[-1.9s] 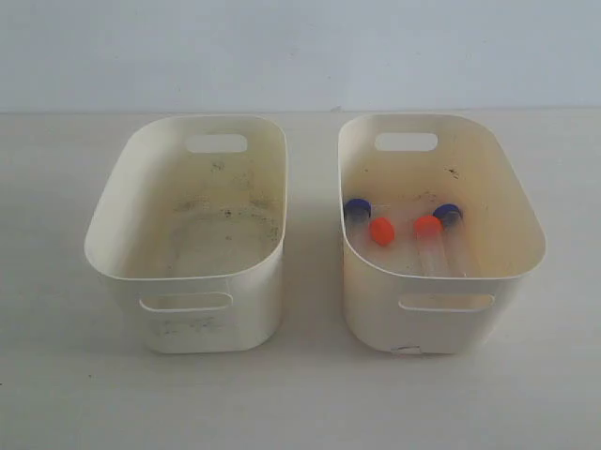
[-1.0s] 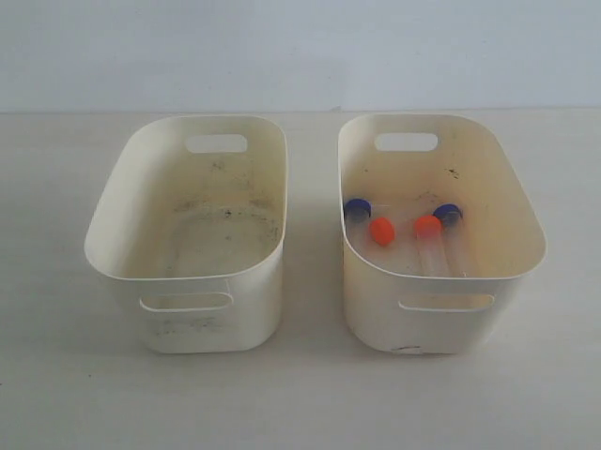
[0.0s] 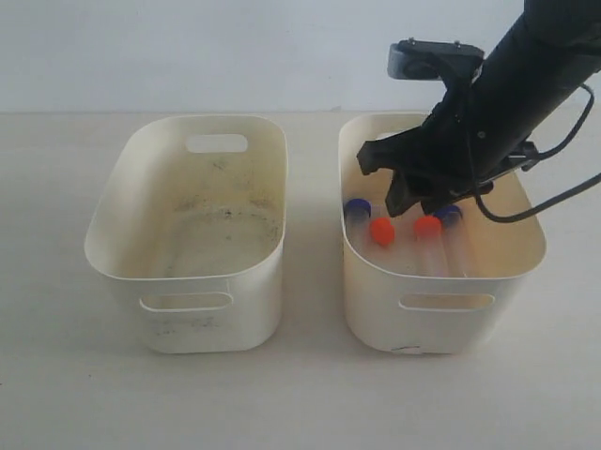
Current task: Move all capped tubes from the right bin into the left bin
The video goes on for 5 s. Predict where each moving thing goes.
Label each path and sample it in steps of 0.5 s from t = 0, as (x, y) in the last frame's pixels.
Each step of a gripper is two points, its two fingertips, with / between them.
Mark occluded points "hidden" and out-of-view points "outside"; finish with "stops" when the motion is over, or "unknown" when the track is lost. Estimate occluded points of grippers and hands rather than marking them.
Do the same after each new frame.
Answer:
orange-capped clear tube 1: (380, 219) (380, 219) (380, 219) (380, 219) (380, 219) (380, 219) (382, 219) (384, 218) (390, 204) (397, 181) (380, 119)
robot's right gripper: (387, 205)/(422, 203) (363, 196)/(408, 198) (360, 203)/(402, 211) (372, 197)/(412, 217) (373, 216)/(411, 239) (378, 214)/(406, 232) (371, 211)/(416, 240) (370, 219)/(411, 245) (378, 227)/(406, 244) (380, 190)/(411, 204) (380, 141)/(413, 155)

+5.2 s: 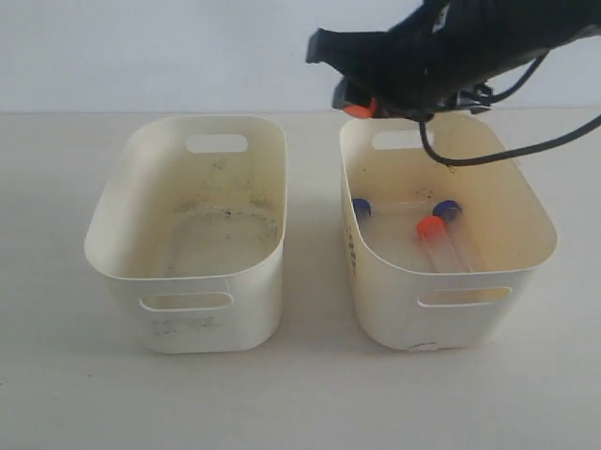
orange-capped clear tube 1: (366, 88) (224, 98) (220, 181) (214, 246) (193, 241) (176, 236) stops
robot's right gripper: (333, 96)/(370, 106) (184, 144)/(228, 147) (190, 172)/(231, 173) (176, 188)/(255, 186) (335, 95)/(382, 93) (392, 177)/(432, 170) (414, 204)/(434, 198) (392, 238)/(459, 222) (387, 232)/(454, 217) (393, 226)/(444, 216) (399, 227)/(450, 216)

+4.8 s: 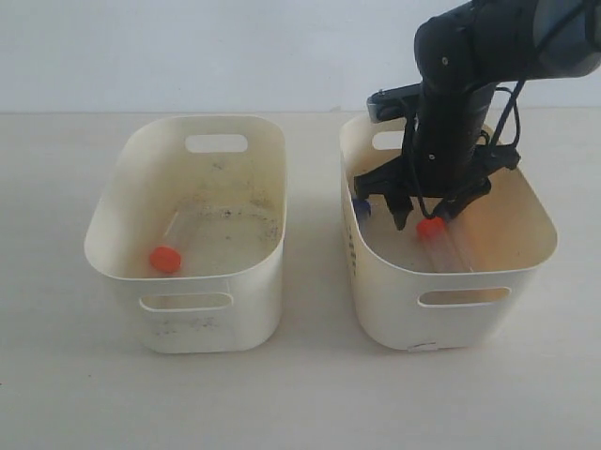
orange-capped clear tube 2: (441, 250) (441, 250) (441, 250) (441, 250) (422, 256) (418, 256) (423, 211) (413, 158) (354, 86) (219, 72) (195, 172)
robot's right gripper: (397, 222)/(448, 210) (401, 244)/(450, 233) (398, 243)/(450, 231) (391, 244)/(455, 230) (386, 267)/(449, 255) (404, 263)/(431, 258) (398, 201)/(426, 197) (399, 144)/(429, 141) (336, 59)/(368, 66) (182, 41)/(220, 51) (158, 142)/(202, 145)

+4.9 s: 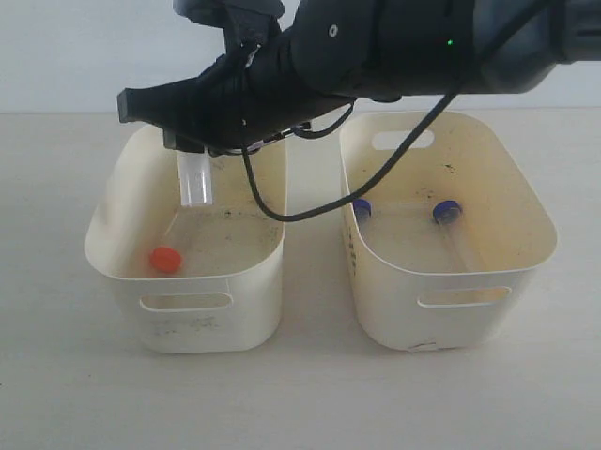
orange-capped clear tube 2: (193, 157) (199, 228) (227, 221) (245, 217) stops
robot's right gripper: (161, 134)/(196, 137) (151, 155)/(220, 152) (303, 85)/(366, 89) (360, 160)/(420, 158) (387, 190)/(446, 184) (392, 221)/(475, 211) (391, 222)/(477, 212) (392, 207)/(481, 197) (382, 211)/(471, 198) (385, 232)/(472, 218) (391, 224)/(477, 211)

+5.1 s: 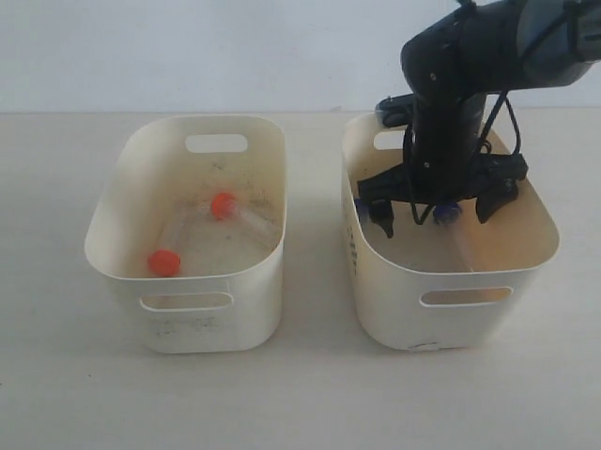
blue-capped clear tube 1: (458, 236) (461, 237) (463, 237) (463, 237) hidden hidden hidden hidden (434, 226) (438, 191) (395, 129)
blue-capped clear tube 2: (363, 234) (368, 236) (370, 236) (370, 236) hidden hidden hidden hidden hidden (404, 237) (398, 235)
robot's right gripper: (391, 231)/(477, 217) (396, 258)/(480, 242) (398, 267)/(481, 251) (396, 269)/(480, 255) (441, 270)/(470, 263) (415, 272)/(473, 261) (439, 270)/(466, 263) (434, 268)/(460, 262) (424, 242)/(451, 237) (425, 209)/(453, 205) (396, 127)/(426, 127)

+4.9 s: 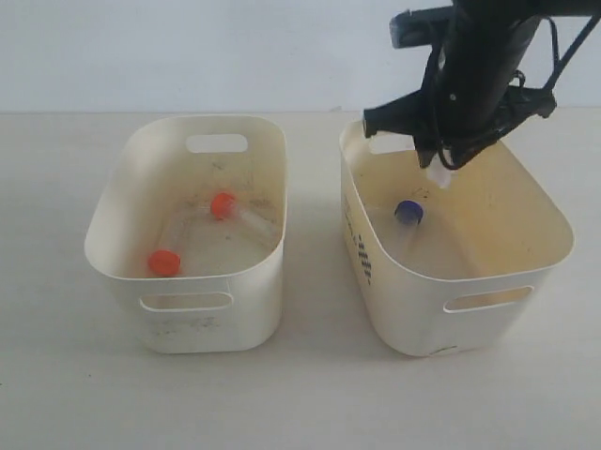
blue-capped clear tube 1: (439, 152) (273, 67) (226, 178) (221, 208) (216, 237) (213, 255) stops
blue-capped clear tube 2: (402, 236) (387, 233) (374, 231) (374, 231) (374, 231) (374, 231) (374, 231) (374, 230) (375, 229) (375, 229) (387, 225)
robot's right gripper: (421, 158)/(451, 154) (251, 91)/(283, 99) (192, 165)/(244, 172) (222, 84)/(270, 97) (359, 128)/(399, 143) (372, 152)/(409, 169) (357, 186)/(404, 208) (355, 196)/(403, 218) (357, 211)/(404, 232) (358, 213)/(405, 234) (371, 224)/(394, 234)

